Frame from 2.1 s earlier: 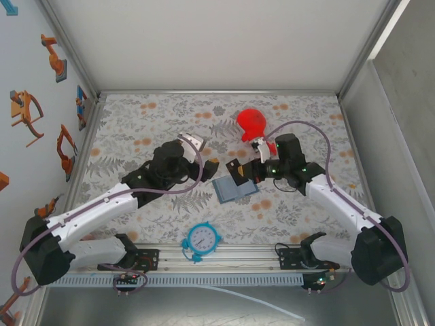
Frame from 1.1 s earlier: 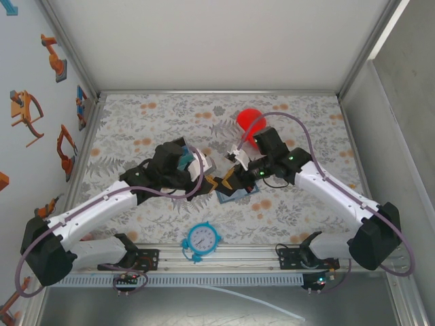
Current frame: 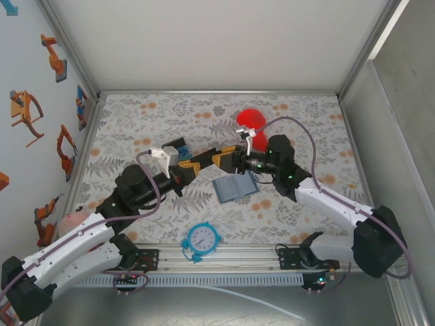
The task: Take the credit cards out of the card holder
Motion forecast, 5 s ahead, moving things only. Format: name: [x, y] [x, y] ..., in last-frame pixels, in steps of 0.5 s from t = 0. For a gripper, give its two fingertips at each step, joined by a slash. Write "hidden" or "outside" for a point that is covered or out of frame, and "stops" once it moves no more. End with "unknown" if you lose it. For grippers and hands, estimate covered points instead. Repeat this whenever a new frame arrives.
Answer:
black credit card: [204, 159] [206, 158] [215, 171] [215, 175] [209, 169] [191, 156] [174, 142] stops
robot's left gripper: [198, 165]/[198, 165] [198, 161]/[202, 165] [191, 148]/[202, 162] [210, 167]/[215, 178] [207, 166]/[207, 166] [183, 146]/[183, 146] [177, 140]/[177, 140] [175, 142]/[175, 142] [175, 144]/[175, 145] [174, 141]/[176, 145] [159, 126]/[177, 143]
robot's right gripper: [213, 158]/[217, 154] [214, 157]/[214, 157] [221, 170]/[221, 170] [221, 173]/[221, 173] [223, 172]/[228, 164] [232, 163]/[244, 156] [237, 161]/[250, 155] [237, 161]/[251, 154] [237, 161]/[251, 154] [238, 161]/[251, 154] [232, 173]/[243, 169]

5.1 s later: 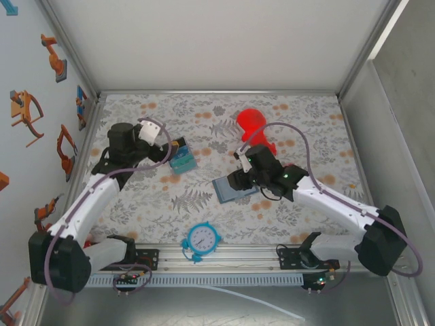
robot's left gripper: [155, 129]/[175, 144] [123, 151]/[149, 149] [115, 163]/[139, 155] [118, 163]/[141, 156] [119, 163]/[143, 156] [120, 161]/[144, 154] [131, 156]/[155, 153] [149, 150]/[173, 152] [165, 149]/[189, 155] [175, 153]/[198, 162] [189, 161]/[211, 173]
robot's right gripper: [230, 178]/[241, 173] [222, 195]/[233, 188] [220, 197]/[232, 189] [221, 194]/[232, 187] [221, 195]/[231, 188] [225, 191]/[231, 187] [227, 190]/[230, 189] [232, 188]/[237, 186] [242, 186]/[247, 185] [247, 179]/[254, 177] [255, 178]/[260, 177]

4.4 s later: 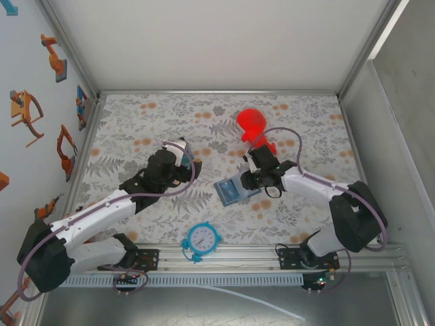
robot's left gripper: [173, 152]/[196, 161] [186, 158]/[208, 171] [197, 171]/[217, 184] [200, 176]/[219, 189] stops
robot's right gripper: [244, 181]/[251, 179] [256, 177]/[261, 176] [243, 180]/[246, 180] [235, 183]/[237, 183] [234, 187]/[237, 188] [232, 187]/[234, 187] [230, 185]/[231, 185] [228, 185]/[229, 185] [231, 184]/[232, 184] [234, 183]/[234, 183] [238, 185]/[238, 185]

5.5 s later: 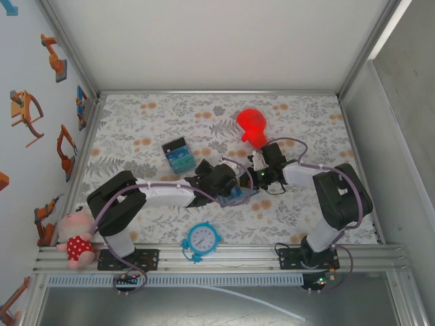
blue credit card: [235, 188] [237, 187] [237, 188] [237, 188] [238, 187] [240, 182] [242, 177] [235, 175] [221, 181] [216, 188] [208, 180]
robot's left gripper: [211, 163]/[229, 178] [211, 167]/[227, 182] [210, 168]/[227, 183] [210, 168]/[227, 184] [210, 169]/[227, 184] [209, 170]/[226, 185] [203, 160]/[223, 175] [178, 144]/[202, 155] [194, 160]/[208, 178] [213, 186]/[213, 187] [202, 179]/[202, 179]
robot's right gripper: [238, 185]/[238, 185] [242, 183]/[242, 183] [239, 181]/[241, 182] [240, 183]/[244, 184] [239, 186]/[242, 188] [240, 185]/[240, 185] [249, 180]/[249, 180] [237, 174]/[237, 174] [224, 180]/[224, 180] [221, 189]/[221, 189] [222, 182]/[228, 173]

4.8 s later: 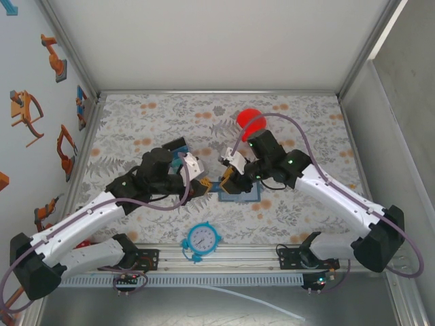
blue credit card: [213, 187] [199, 171] [195, 160] [200, 159] [199, 159] [194, 159] [190, 158] [177, 149] stops
robot's left gripper: [211, 185]/[211, 185] [188, 169]/[188, 169] [189, 162]/[189, 162] [191, 159]/[192, 160] [182, 148]/[195, 162] [205, 168]/[207, 172] [197, 161]/[197, 161] [174, 143]/[174, 143] [180, 149]/[180, 149] [180, 150]/[180, 150] [181, 147]/[183, 152]
robot's right gripper: [220, 186]/[222, 181] [220, 173]/[228, 165] [206, 161]/[210, 155] [207, 157]/[207, 157] [212, 167]/[212, 167] [214, 174]/[214, 174] [219, 172]/[224, 164] [233, 163]/[245, 158] [238, 164]/[250, 160] stops

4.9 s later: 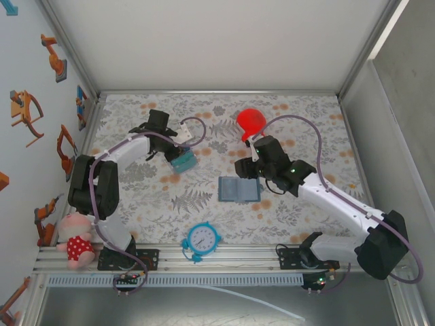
blue card holder wallet: [239, 190] [239, 190] [239, 190] [238, 189] [232, 185] stops
robot's left gripper: [182, 149]/[183, 151] [175, 136]/[181, 145] [144, 142]/[168, 149] [134, 150]/[158, 147] [136, 150]/[159, 146] [135, 150]/[158, 146] [135, 150]/[158, 146] [136, 152]/[159, 148] [135, 153]/[158, 149] [142, 149]/[166, 148] [155, 148]/[180, 151]
robot's right gripper: [238, 165]/[251, 161] [239, 170]/[249, 168] [228, 183]/[238, 182] [226, 189]/[237, 187] [220, 185]/[230, 182] [217, 192]/[226, 187] [216, 194]/[226, 189] [217, 194]/[226, 189] [220, 189]/[224, 187] [223, 187]/[229, 184] [235, 185]/[242, 182]

